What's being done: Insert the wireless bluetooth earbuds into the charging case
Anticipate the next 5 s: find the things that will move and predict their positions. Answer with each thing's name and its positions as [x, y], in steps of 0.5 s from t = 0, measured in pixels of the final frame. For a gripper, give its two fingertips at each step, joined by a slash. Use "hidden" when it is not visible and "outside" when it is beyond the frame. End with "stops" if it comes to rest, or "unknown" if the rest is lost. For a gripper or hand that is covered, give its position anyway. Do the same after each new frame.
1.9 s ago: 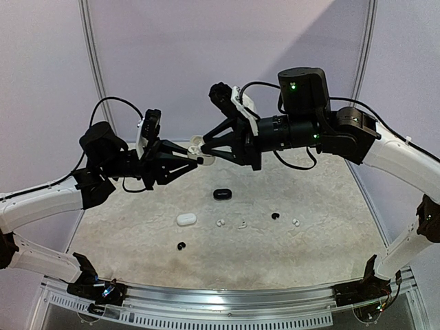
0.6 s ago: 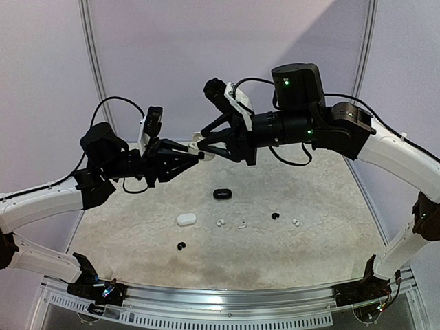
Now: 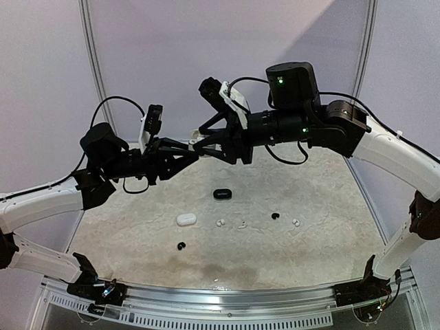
open cream charging case: [202, 144] [202, 142] [200, 141] [199, 140] [198, 139] [198, 139] [198, 139] [198, 140] [197, 142] [196, 146] [195, 153]
white stemmed earbud: [201, 138] [201, 138] [200, 137] [198, 136] hidden hidden hidden [203, 138] [210, 129] [212, 124] [206, 136]
robot's left gripper: [198, 151]/[198, 155] [198, 150]/[198, 154] [196, 147]/[197, 151] [195, 147]/[196, 150] [194, 145]/[195, 148] [194, 145]/[195, 149] [194, 146]/[196, 150] [194, 148]/[195, 151] [193, 150]/[192, 154] [193, 152]/[191, 158] [193, 159]/[190, 166]
robot's right gripper: [195, 147]/[201, 131] [190, 129]/[199, 112] [193, 117]/[212, 107] [190, 131]/[206, 122] [190, 130]/[203, 122] [189, 134]/[199, 127] [189, 138]/[198, 132] [197, 136]/[202, 133] [205, 133]/[209, 130] [206, 115]/[207, 112] [197, 134]/[197, 131]

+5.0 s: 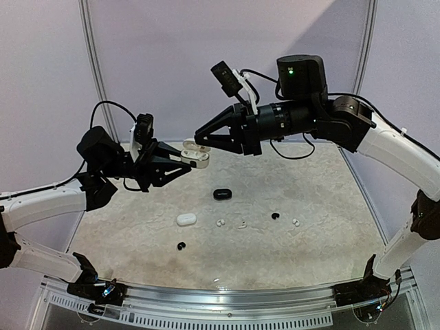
white stemmed earbud: [205, 138] [208, 149] [214, 143] [270, 215] [280, 231] [280, 232] [280, 232] [280, 232] [280, 232] [280, 232] [275, 221]
robot's right gripper: [197, 139]/[197, 136] [199, 151]/[200, 148] [206, 145]/[207, 142] [264, 213]/[268, 214] [277, 230]/[281, 230] [272, 230]/[284, 229] [268, 226]/[285, 219] [274, 227]/[284, 221] [275, 231]/[282, 226] [277, 232]/[281, 229] [274, 229]/[278, 227]

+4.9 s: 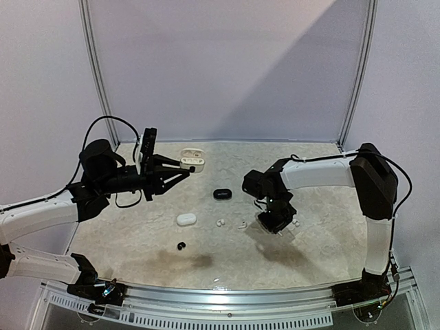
open cream charging case: [192, 160] [189, 153] [188, 156] [188, 161] [188, 163] [190, 161] [192, 155] [194, 151] [193, 150] stops
white stemmed earbud: [279, 232] [243, 137] [222, 127] [200, 144] [191, 155] [192, 154] [191, 145] [202, 130] [200, 132] [198, 135] [195, 138]
robot's left gripper: [187, 166]/[188, 171] [185, 159]/[184, 166] [185, 160]/[182, 168] [186, 166]/[182, 173] [186, 166]/[183, 173] [188, 165]/[184, 172] [189, 160]/[187, 166] [190, 158]/[188, 163] [189, 155]/[187, 161] stops
robot's right gripper: [276, 231]/[280, 228] [240, 131]/[242, 130] [202, 120]/[201, 116] [190, 147]/[189, 141] [191, 160]/[190, 153] [192, 159]/[191, 153] [191, 149]/[190, 143] [201, 134]/[201, 128] [198, 134]/[200, 129] [196, 137]/[198, 133] [196, 140]/[198, 135]

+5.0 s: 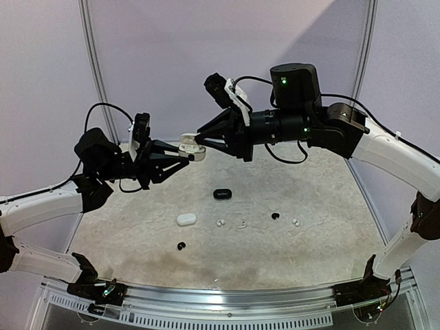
open cream charging case: [192, 148] [192, 148] [192, 149] [192, 149] [192, 148] [192, 146] [191, 145] [192, 145] [187, 144] [175, 146] [174, 148]
white stemmed earbud: [195, 138] [195, 140] [195, 142] [196, 143] [197, 142] [197, 140] [197, 140] [197, 142] [191, 142] [179, 144] [178, 145]
robot's left gripper: [189, 154]/[188, 160] [189, 155]/[188, 161] [189, 155]/[188, 161] [189, 154]/[188, 160] [189, 154]/[188, 160] [188, 152]/[188, 158] [188, 150]/[188, 156] [188, 151]/[188, 156] [183, 151]/[184, 155] [171, 154]/[174, 157] [170, 154]/[173, 158]
robot's right gripper: [196, 140]/[198, 135] [198, 146]/[199, 141] [194, 147]/[196, 142] [195, 147]/[196, 141] [195, 148]/[197, 139] [194, 150]/[197, 136] [190, 154]/[194, 136] [186, 149]/[190, 131] [214, 87]/[228, 83] [241, 160]/[255, 159] [236, 207]/[247, 201]

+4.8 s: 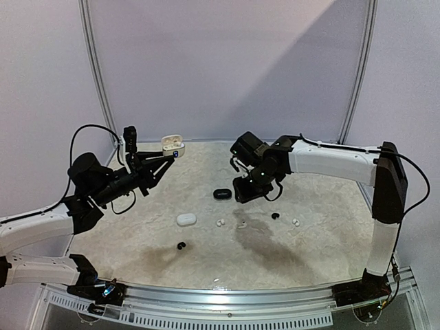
robot's right gripper: [237, 199]/[248, 195] [241, 229]/[244, 215] [245, 233]/[241, 219] [246, 227]/[244, 221] [245, 229]/[245, 225] [246, 231]/[249, 229] [240, 229]/[249, 229] [234, 220]/[249, 210] [247, 238]/[247, 224] [249, 236]/[248, 228] [245, 229]/[245, 226]

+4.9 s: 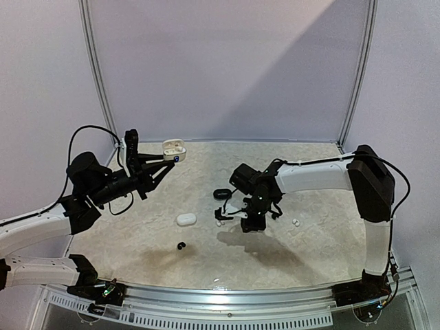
open cream charging case: [174, 151] [177, 154] [179, 154] [179, 148] [179, 144] [180, 143] [180, 142] [180, 144] [181, 146] stops
white stemmed earbud: hidden hidden hidden hidden [173, 146] [173, 146] [173, 146] [173, 147] [175, 149] [186, 192] [202, 258]
robot's left gripper: [170, 158]/[173, 162] [170, 160]/[173, 165] [175, 159]/[178, 165] [175, 153]/[178, 159] [174, 150]/[178, 156] [174, 148]/[178, 154] [175, 148]/[179, 155] [176, 150]/[179, 156] [177, 152]/[180, 158] [179, 156]/[182, 161] [174, 154]/[177, 157]
robot's right gripper: [245, 230]/[245, 227] [234, 219]/[235, 216] [206, 147]/[206, 148] [183, 135]/[183, 138] [174, 148]/[175, 150] [173, 147]/[175, 150] [173, 147]/[174, 149] [174, 146]/[176, 149] [175, 144]/[178, 149] [178, 142]/[181, 147] [182, 136]/[186, 140]

